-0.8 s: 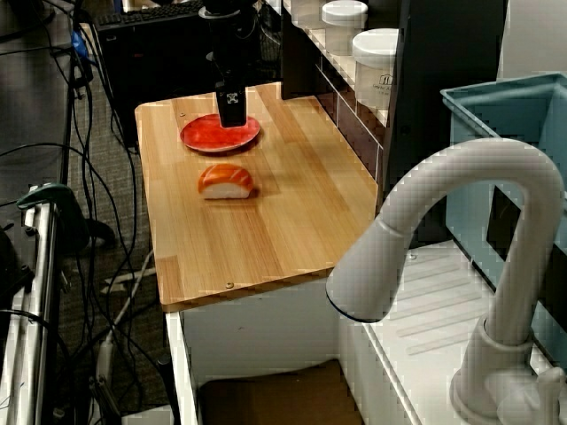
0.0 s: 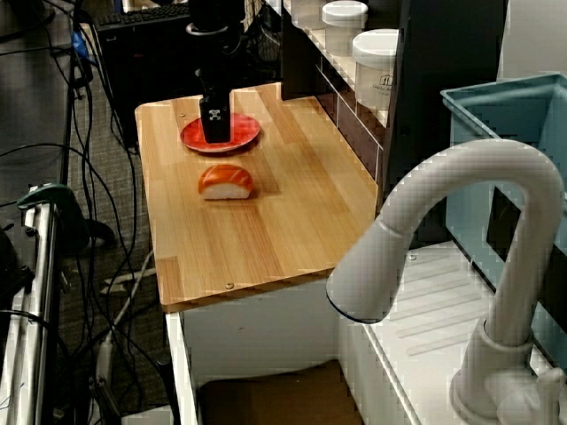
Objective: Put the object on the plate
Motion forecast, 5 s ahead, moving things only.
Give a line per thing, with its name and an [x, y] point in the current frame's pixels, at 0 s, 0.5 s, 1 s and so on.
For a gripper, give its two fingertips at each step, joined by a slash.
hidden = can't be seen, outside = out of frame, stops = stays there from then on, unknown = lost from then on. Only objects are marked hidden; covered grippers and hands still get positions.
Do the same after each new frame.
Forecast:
orange and white salmon sushi: [226, 182] [226, 182] [226, 182] [226, 182] [226, 182] [226, 182] [225, 181] [223, 178] [224, 155] [236, 111] [241, 92]
black robot gripper: [218, 142]/[220, 118] [214, 160]/[218, 135] [214, 176]/[219, 149] [217, 183]/[221, 157] [217, 189]/[222, 162] [215, 197]/[219, 170] [213, 199]/[218, 175] [212, 194]/[217, 175] [214, 170]/[217, 151] [227, 126]/[229, 110] [234, 105]/[234, 91]

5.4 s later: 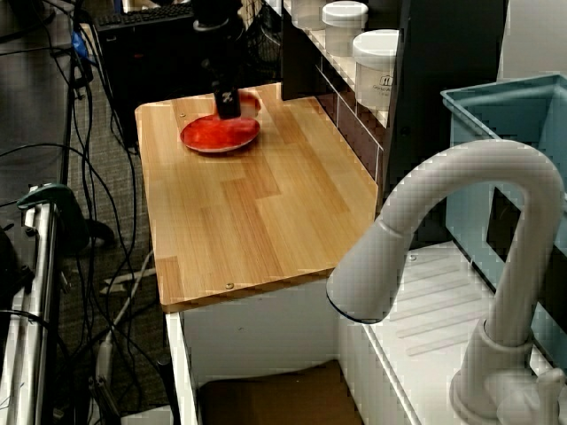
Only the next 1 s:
orange and white salmon sushi: [237, 106] [228, 119] [225, 127]
black robot gripper: [229, 117]/[230, 103] [222, 130]/[224, 115] [222, 135]/[223, 115]

